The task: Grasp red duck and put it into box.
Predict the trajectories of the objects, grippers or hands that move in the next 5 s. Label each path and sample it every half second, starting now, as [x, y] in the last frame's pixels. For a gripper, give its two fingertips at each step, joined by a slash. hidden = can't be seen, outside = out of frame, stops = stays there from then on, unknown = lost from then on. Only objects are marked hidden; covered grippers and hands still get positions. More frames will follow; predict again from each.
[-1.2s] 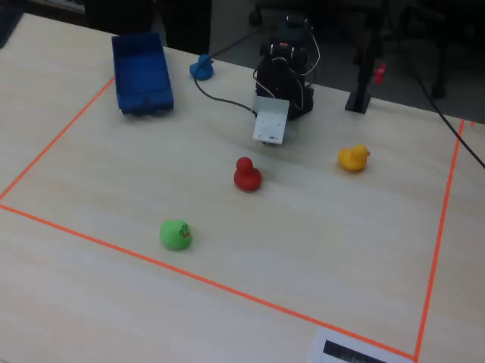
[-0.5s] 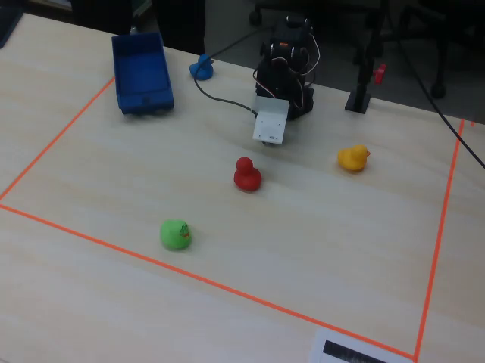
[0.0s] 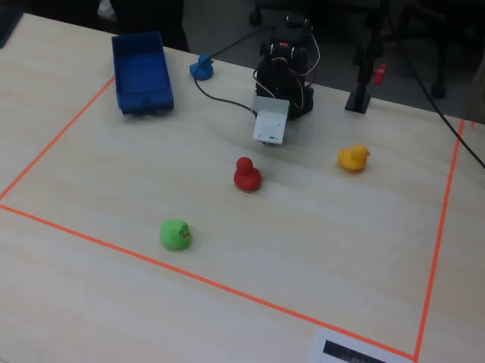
red rubber duck: [247, 175] [247, 175] [247, 175] [247, 175] [247, 175] [247, 175] [247, 175] [247, 175] [245, 175] [237, 172] [204, 139]
gripper: [267, 144]/[267, 144] [267, 144]/[267, 144] [267, 144]/[267, 144] [267, 144]/[267, 144] [255, 154]/[255, 154] [249, 144]/[266, 148] [236, 162]/[256, 168] [229, 165]/[249, 172] [230, 166]/[244, 171] [228, 165]/[233, 167] [198, 133]/[202, 136]

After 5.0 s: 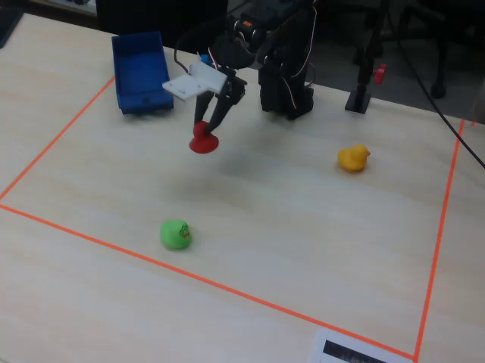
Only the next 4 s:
red rubber duck: [204, 139] [139, 70] [141, 59] [143, 66] [147, 77] [148, 81] stops
gripper: [198, 133]/[202, 136] [141, 62]/[141, 65] [147, 46]/[146, 49] [134, 62]/[132, 65] [143, 51]/[138, 60] [151, 57]/[150, 59] [249, 135]/[249, 135] [264, 147]/[264, 147] [265, 144]/[265, 144]

